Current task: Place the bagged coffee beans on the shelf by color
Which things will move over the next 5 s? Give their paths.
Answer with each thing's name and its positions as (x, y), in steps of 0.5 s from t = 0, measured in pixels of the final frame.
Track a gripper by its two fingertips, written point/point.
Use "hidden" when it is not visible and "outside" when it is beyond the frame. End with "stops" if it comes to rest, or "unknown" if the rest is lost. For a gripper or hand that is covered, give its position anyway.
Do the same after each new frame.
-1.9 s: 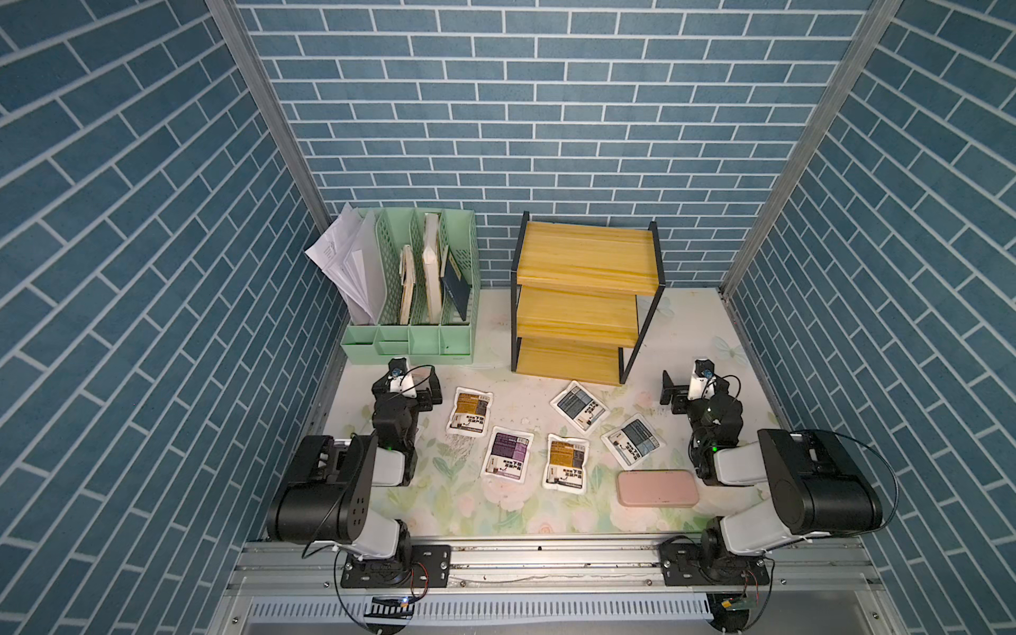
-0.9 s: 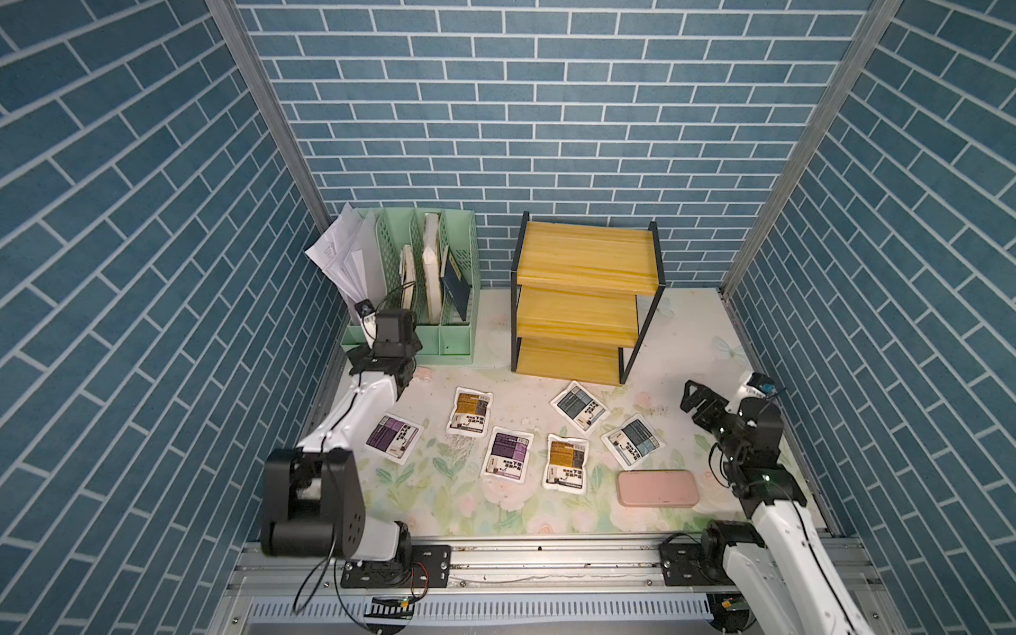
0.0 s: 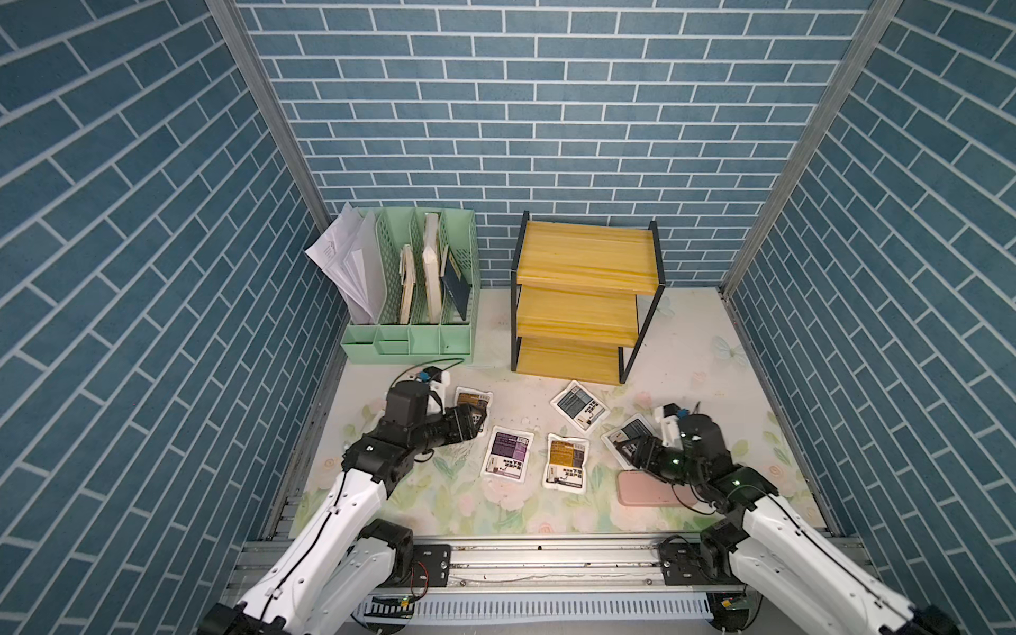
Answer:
orange-label coffee bag: (565, 464) (565, 464) (565, 464) (562, 467) (562, 467) (560, 451) (553, 368) (561, 277) (562, 250) (562, 244) (567, 241)
robot's left gripper: (462, 419)/(486, 414) (523, 464)/(540, 461) (535, 466)/(548, 463) (537, 468)/(548, 466) (545, 466)/(550, 465) (551, 463)/(552, 463) (525, 351)/(526, 351) (538, 268)/(539, 267) (543, 242)/(544, 242) (544, 242)/(545, 242) (472, 239)/(508, 231)
robot's right gripper: (618, 447)/(632, 455) (583, 462)/(592, 464) (581, 465)/(587, 467) (581, 467)/(581, 467) (580, 465)/(580, 465) (580, 464)/(582, 465) (604, 389)/(616, 395) (610, 265)/(622, 273) (584, 248)/(592, 252) (583, 248)/(583, 248) (590, 243)/(591, 243)

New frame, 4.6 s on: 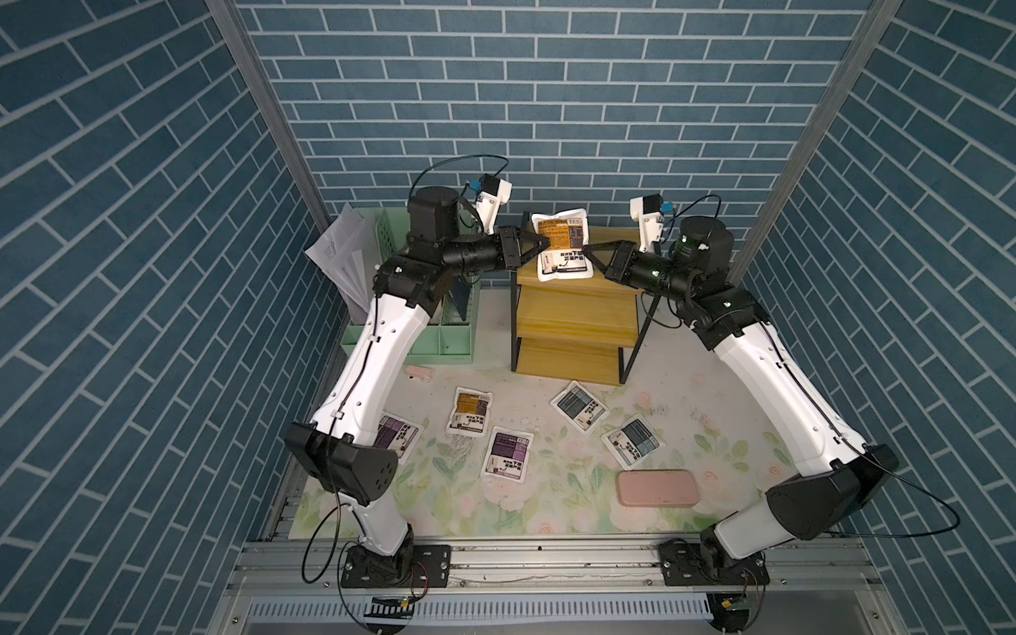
orange-label coffee bag: (470, 413) (470, 413) (470, 413) (470, 413) (470, 413) (470, 412) (471, 411) (471, 410) (472, 410) (472, 410) (489, 382)
robot's left gripper: (541, 242)/(547, 241) (462, 240)/(500, 232) (443, 256)/(483, 247) (422, 317)/(454, 307) (430, 400)/(453, 387) (431, 411)/(446, 398) (444, 412)/(455, 402) (453, 409)/(455, 406) (454, 408)/(455, 407) (454, 408)/(455, 407) (397, 357)/(428, 339)
robot's right gripper: (584, 249)/(584, 249) (584, 242)/(584, 243) (558, 244)/(565, 249) (578, 236)/(599, 247) (540, 425)/(555, 428) (487, 406)/(498, 411) (481, 404)/(490, 408) (483, 410)/(494, 415) (488, 410)/(494, 414) (482, 408)/(485, 410) (502, 401)/(502, 402)

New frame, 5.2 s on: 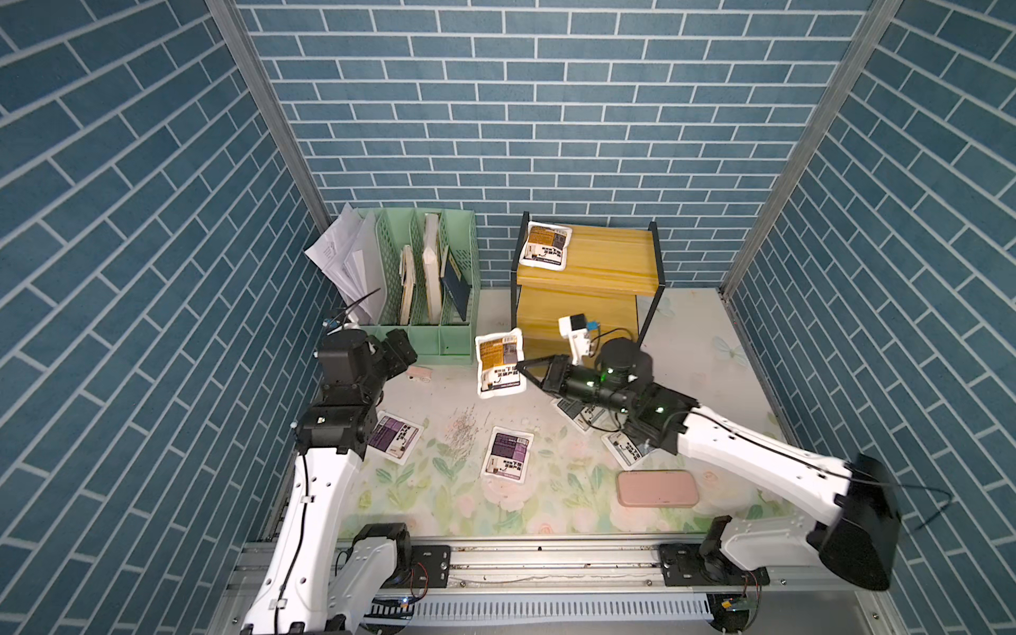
orange-label coffee bag: (500, 364) (611, 241) (608, 249) stops
robot's left gripper: (370, 352)/(405, 333) (374, 374)/(410, 354) (372, 374)/(408, 355) (371, 375)/(407, 357) (407, 397)/(434, 383) (457, 443)/(481, 434) (470, 458)/(486, 451) (485, 454)/(491, 451) (491, 456)/(493, 456) (494, 456)/(495, 456) (498, 447)/(498, 446)
robot's right gripper: (519, 364)/(519, 364) (626, 246)/(626, 246) (624, 252)/(626, 253) (622, 239)/(639, 248) (638, 287)/(659, 293) (593, 449)/(605, 456) (534, 451)/(544, 456) (527, 449)/(533, 452) (523, 444)/(528, 447) (543, 448)/(553, 465) (522, 440)/(528, 461)

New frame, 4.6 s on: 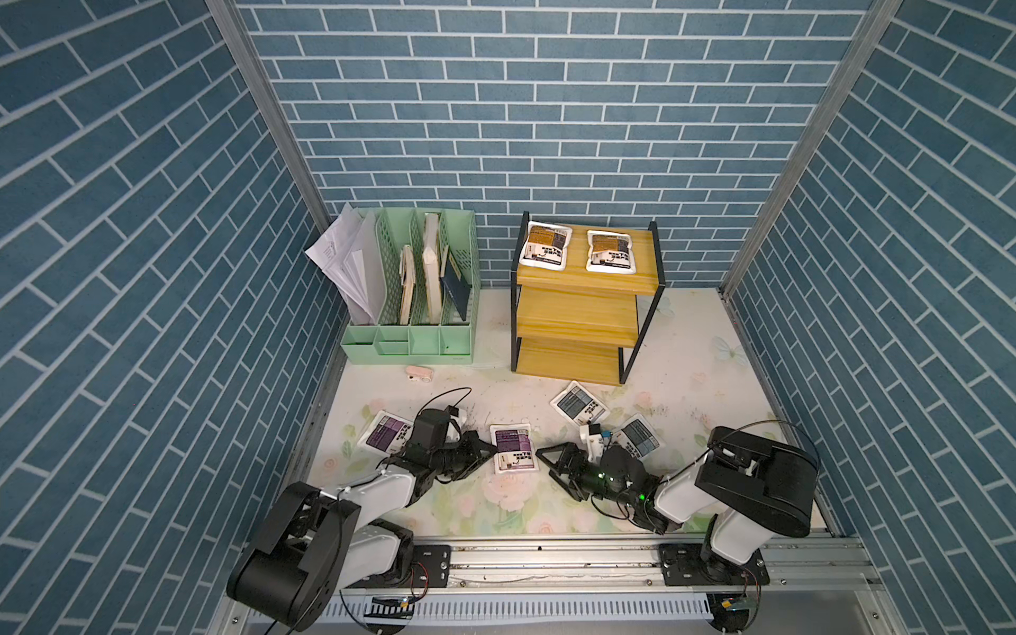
purple-label coffee bag: (513, 448) (512, 445) (511, 442) (529, 416) (545, 376) (550, 326) (545, 313) stops
robot's left gripper: (496, 451)/(497, 450) (497, 448)/(498, 447) (496, 450)/(497, 449) (480, 423)/(504, 406) (444, 378)/(475, 362) (439, 379)/(473, 365) (435, 381)/(470, 368) (432, 385)/(468, 372) (428, 384)/(464, 371) (407, 395)/(443, 373) (353, 436)/(375, 405)
robot's right gripper: (539, 451)/(550, 471) (525, 442)/(530, 461) (528, 448)/(529, 452) (540, 443)/(540, 444) (575, 373)/(575, 374) (563, 333)/(564, 334) (555, 304)/(556, 305) (554, 305)/(556, 311) (559, 303)/(568, 323) (569, 344)/(583, 359) (543, 401)/(561, 404)

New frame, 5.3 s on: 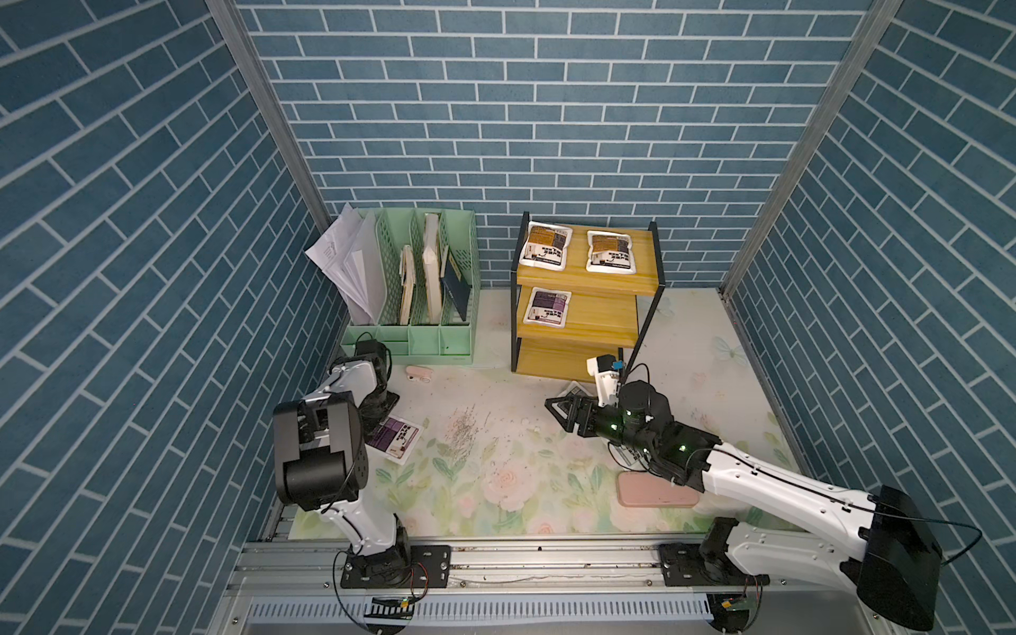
purple-label coffee bag: (389, 437) (416, 436) (484, 441) (512, 444) (511, 443) (510, 444) (509, 443) (509, 437) (525, 413) (545, 390) (554, 388)
robot's left gripper: (362, 441)/(381, 414) (397, 447)/(417, 424) (477, 446)/(503, 432) (454, 423)/(472, 410) (472, 456)/(478, 450) (483, 450)/(489, 445) (496, 448)/(502, 443) (500, 444)/(501, 442) (511, 413)/(512, 413) (540, 390)/(541, 390) (548, 389)/(548, 388)
robot's right gripper: (547, 402)/(564, 403) (554, 403)/(573, 405) (582, 413)/(602, 421) (551, 423)/(567, 426) (529, 430)/(542, 431) (524, 435)/(532, 435) (523, 438)/(529, 439) (526, 437)/(532, 438) (566, 429)/(572, 445) (557, 402)/(557, 418) (558, 401)/(558, 407)

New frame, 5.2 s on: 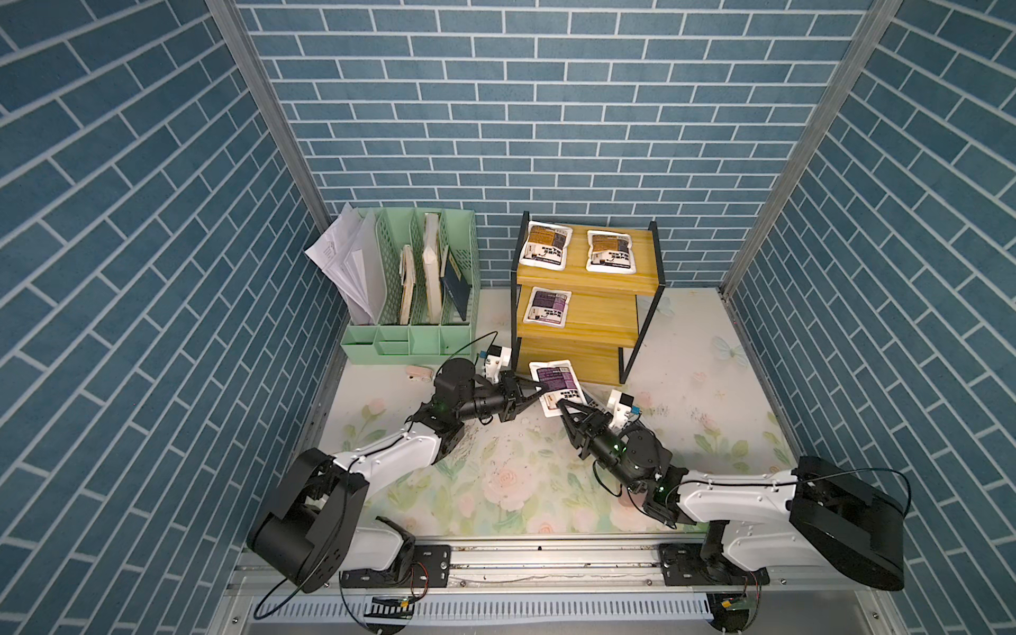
purple-label coffee bag: (557, 387) (573, 367) (588, 347) (603, 327) (597, 305) (594, 311) stops
robot's left gripper: (548, 389)/(548, 388) (548, 389)/(548, 388) (540, 396)/(551, 378) (498, 371)/(516, 356) (490, 379)/(511, 364) (487, 380)/(509, 366) (486, 382)/(508, 367) (486, 382)/(507, 368) (470, 370)/(495, 362) (461, 373)/(489, 365) (458, 374)/(487, 365)
robot's right gripper: (561, 401)/(560, 405) (563, 400)/(562, 402) (571, 396)/(571, 397) (600, 340)/(599, 342) (594, 314)/(594, 316) (590, 314)/(592, 321) (594, 303)/(600, 331) (595, 320)/(602, 355) (590, 347)/(621, 354) (600, 393)/(614, 363) (607, 342)/(610, 324)

